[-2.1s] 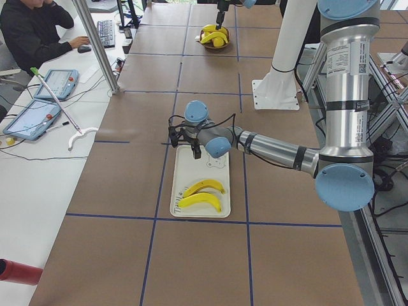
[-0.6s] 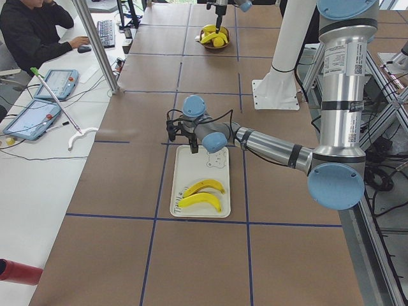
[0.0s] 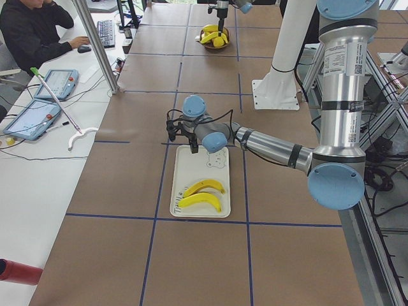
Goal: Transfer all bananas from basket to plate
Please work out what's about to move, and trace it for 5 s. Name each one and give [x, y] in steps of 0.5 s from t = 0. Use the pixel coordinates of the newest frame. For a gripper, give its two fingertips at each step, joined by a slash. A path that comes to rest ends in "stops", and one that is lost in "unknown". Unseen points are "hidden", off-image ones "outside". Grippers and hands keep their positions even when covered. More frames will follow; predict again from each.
yellow banana: [214, 37] [213, 34] [213, 31] [209, 31] [201, 35] [199, 41] [204, 50] [208, 58] stops
robot's left gripper: [193, 151]/[189, 134] [193, 151]/[189, 134] [193, 151]/[189, 134] [192, 147]/[188, 130] [190, 123]/[186, 107] [196, 96]/[191, 80] [201, 78]/[196, 62] [207, 67]/[202, 52] [209, 65]/[204, 50] [208, 65]/[204, 53] [207, 63]/[205, 56]
robot's right gripper: [220, 37]/[221, 34] [220, 38]/[221, 35] [221, 36]/[221, 35] [218, 28]/[219, 28] [209, 34]/[210, 33] [206, 48]/[207, 46] [215, 59]/[215, 57] [218, 62]/[218, 60] stops

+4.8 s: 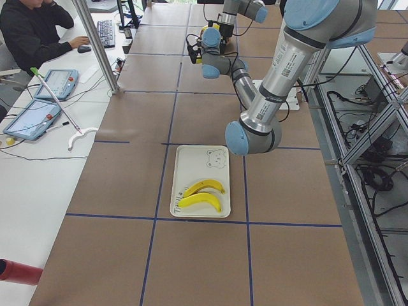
yellow banana: [210, 60] [210, 60] [202, 78] [200, 116] [201, 158] [200, 168] [199, 174] stops
robot's left gripper: [207, 62]/[205, 56] [207, 63]/[205, 56] [200, 78]/[198, 73] [193, 123]/[191, 117] [196, 161]/[195, 154] [195, 172]/[193, 165] [193, 169]/[190, 153] [190, 146]/[186, 129] [189, 131]/[185, 116] [193, 125]/[190, 109] [196, 120]/[193, 105]
robot's right gripper: [220, 62]/[220, 60] [221, 58]/[221, 55] [221, 48]/[221, 46] [218, 45]/[218, 42] [215, 45]/[216, 42] [215, 45]/[216, 42] [215, 42]/[217, 38] [219, 32]/[219, 26] [218, 29]/[218, 21] stops

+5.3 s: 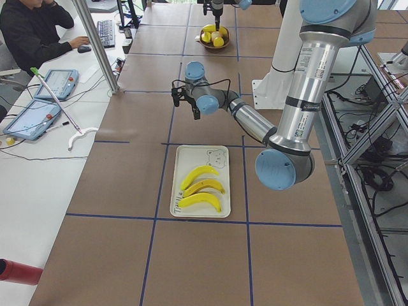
curved yellow banana: [215, 29] [215, 29] [215, 29] [215, 29] [213, 25] [212, 21] [208, 18] [206, 22] [212, 37] [218, 52] [221, 59]
robot's left gripper: [196, 118]/[193, 103] [196, 116]/[193, 102] [196, 116]/[193, 102] [196, 116]/[193, 102] [197, 116]/[194, 102] [197, 116]/[194, 102] [197, 115]/[194, 100] [196, 108]/[193, 93] [198, 90]/[194, 75] [202, 72]/[197, 56] [211, 65]/[206, 49]
robot's right gripper: [218, 32]/[218, 23] [220, 34]/[219, 26] [220, 34]/[219, 26] [220, 33]/[220, 26] [220, 33]/[220, 27] [218, 28]/[218, 24] [214, 20]/[214, 17] [205, 24]/[205, 22] [209, 38]/[208, 37] [220, 55]/[219, 56] [225, 62]/[224, 62]

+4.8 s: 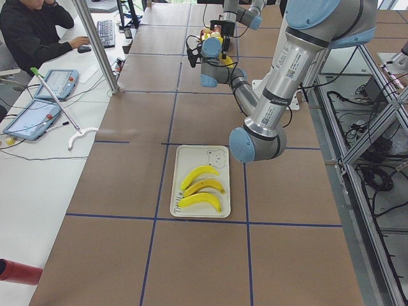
curved yellow banana: [221, 59] [221, 60] [221, 60] [221, 60] [221, 61] [201, 79] [198, 118] [199, 142] [202, 155] stops
robot's left gripper: [208, 67]/[203, 51] [213, 65]/[209, 50] [216, 66]/[212, 52] [215, 62]/[213, 55] [214, 62]/[212, 56] [199, 78]/[197, 73] [190, 123]/[188, 118] [196, 150]/[194, 145] [196, 155]/[191, 142] [187, 155]/[183, 138] [175, 166]/[176, 147]
robot's right gripper: [224, 60]/[223, 61] [225, 62]/[224, 63] [225, 62]/[225, 63] [226, 61]/[224, 62] [227, 57]/[224, 60] [225, 50]/[223, 53] [216, 46]/[215, 48] [212, 44]/[212, 45] [211, 43]/[211, 44] [205, 33]/[206, 32] [200, 18]/[199, 14]

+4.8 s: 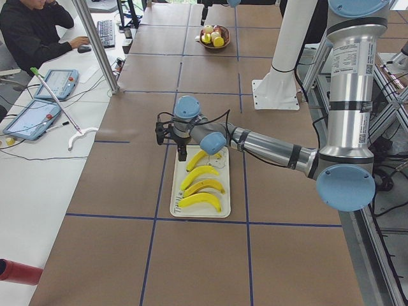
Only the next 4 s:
robot's left gripper: [181, 159]/[179, 141] [174, 173]/[176, 154] [175, 205]/[179, 183] [180, 227]/[184, 203] stops
robot's right gripper: [202, 26]/[202, 24] [199, 8]/[197, 3] outside outside stops

